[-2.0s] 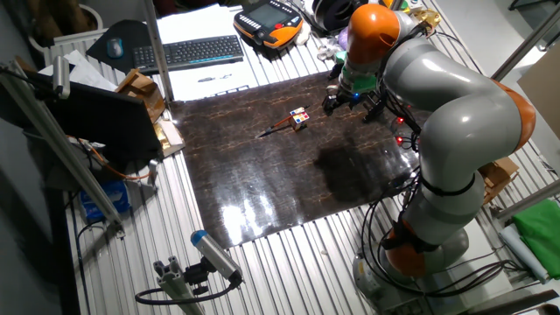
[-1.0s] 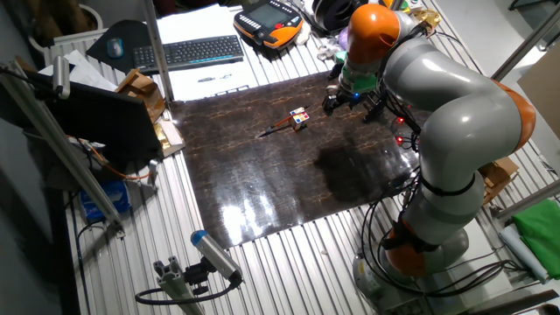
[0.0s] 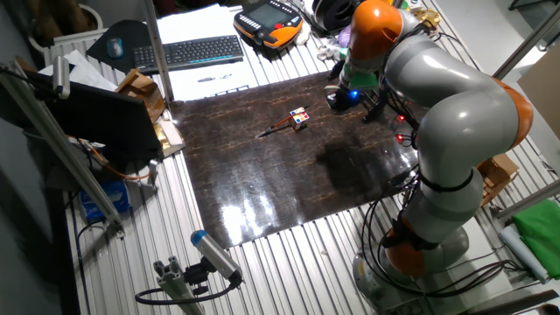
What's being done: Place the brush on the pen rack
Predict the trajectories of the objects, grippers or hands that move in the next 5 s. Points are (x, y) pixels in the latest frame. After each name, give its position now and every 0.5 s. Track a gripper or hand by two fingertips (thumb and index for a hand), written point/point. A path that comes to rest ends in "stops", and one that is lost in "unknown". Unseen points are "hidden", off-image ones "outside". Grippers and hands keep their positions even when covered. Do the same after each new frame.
gripper: (333, 113)/(338, 113) (330, 116)/(330, 116) (322, 120)/(322, 120) (317, 121)/(317, 121) (309, 121)/(309, 121) (304, 122)/(304, 122) (301, 123)/(301, 123) (301, 122)/(301, 122) (301, 123)/(301, 123) (296, 125)/(296, 125) (285, 123)/(289, 126)

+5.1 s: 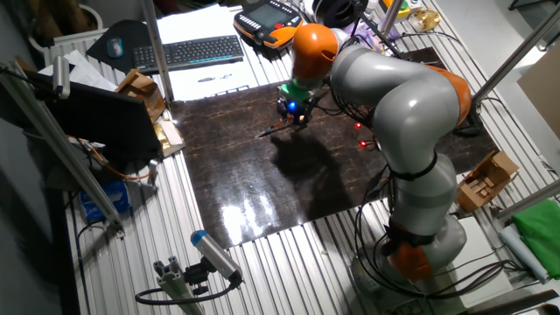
calligraphy brush with reddish-brown handle: (281, 123) (281, 123) (281, 123) (281, 123) (281, 123) (281, 123) (281, 124) (281, 124) (281, 124) (281, 123) (290, 115)
gripper: (283, 122)/(289, 126) (277, 121)/(284, 127) (273, 121)/(280, 127) (272, 119)/(278, 125) (272, 118)/(278, 125) (272, 119)/(277, 126) (273, 120)/(278, 126) (274, 122)/(277, 127) (276, 124)/(276, 125) (279, 120)/(280, 121) (287, 114)/(288, 115)

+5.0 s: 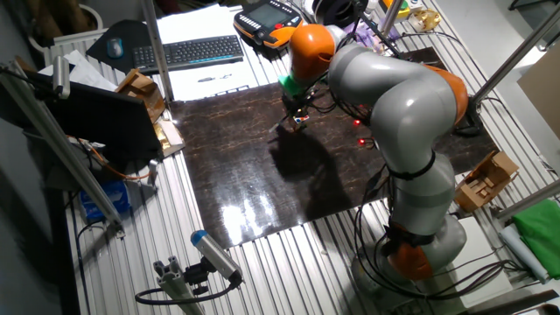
calligraphy brush with reddish-brown handle: (290, 115) (292, 114) (294, 113) (297, 111) (304, 108) (310, 106) (317, 103) (326, 99) (336, 96) (340, 94) (341, 94)
gripper: (287, 114)/(288, 115) (293, 111)/(294, 112) (294, 111)/(295, 112) (294, 111)/(295, 112) (296, 110)/(297, 111) (308, 105)/(309, 106) (321, 98)/(322, 99) (333, 94)/(334, 95) (340, 92)/(340, 93) stops

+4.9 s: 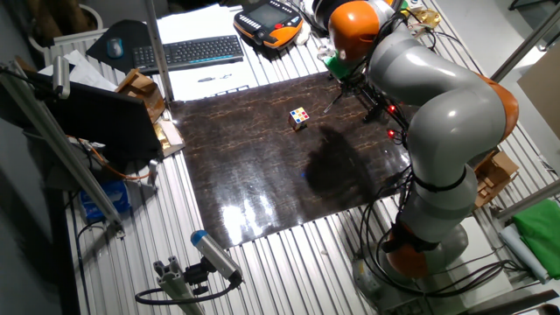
calligraphy brush with reddish-brown handle: (340, 94) (343, 92) (346, 91) (348, 90) stops
gripper: (342, 91)/(342, 92) (343, 90)/(344, 91) (346, 88)/(347, 89) (348, 87)/(349, 88) stops

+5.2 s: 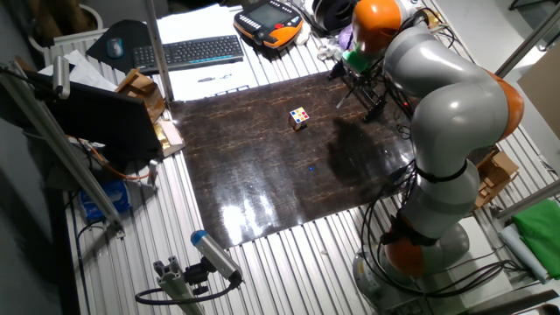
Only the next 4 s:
human hand: outside outside outside outside outside outside (207, 25)/(208, 33) (204, 32)/(205, 40) (201, 39)/(202, 47)
gripper: (353, 86)/(353, 86) (352, 86)/(355, 88) (355, 87)/(356, 88) (353, 87)/(353, 87) (347, 93)/(347, 93) (341, 100)/(341, 100) stops

